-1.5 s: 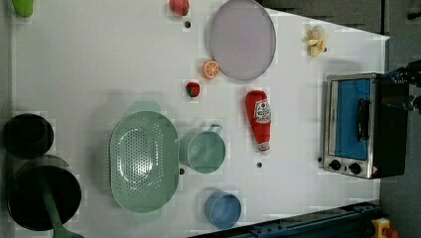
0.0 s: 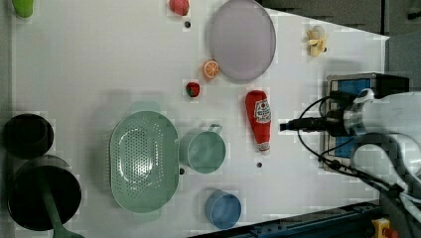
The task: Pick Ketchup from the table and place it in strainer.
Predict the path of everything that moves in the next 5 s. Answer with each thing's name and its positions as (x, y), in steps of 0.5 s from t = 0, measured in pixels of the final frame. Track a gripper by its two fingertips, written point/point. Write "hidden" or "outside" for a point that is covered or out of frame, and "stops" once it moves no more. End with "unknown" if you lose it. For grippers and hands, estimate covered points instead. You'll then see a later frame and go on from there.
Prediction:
red ketchup bottle: (259, 119) (259, 119) (259, 119) (262, 115) (282, 104) (299, 96) (230, 125) (170, 149) (144, 166) (144, 173) (144, 173)
robot gripper: (281, 127)/(284, 127) (270, 121)/(273, 122) (253, 126)/(259, 126) (250, 126)/(256, 126) (269, 117)/(274, 117) (284, 108)/(288, 110) (216, 140)/(221, 140) (161, 161)/(167, 160) (149, 159)/(156, 158) (210, 139)/(218, 138) outside

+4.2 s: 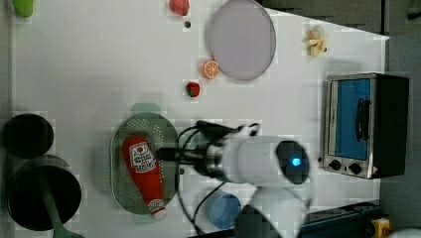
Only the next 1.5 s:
robot gripper: (157, 155)/(164, 154) (256, 126)/(262, 124) outside outside

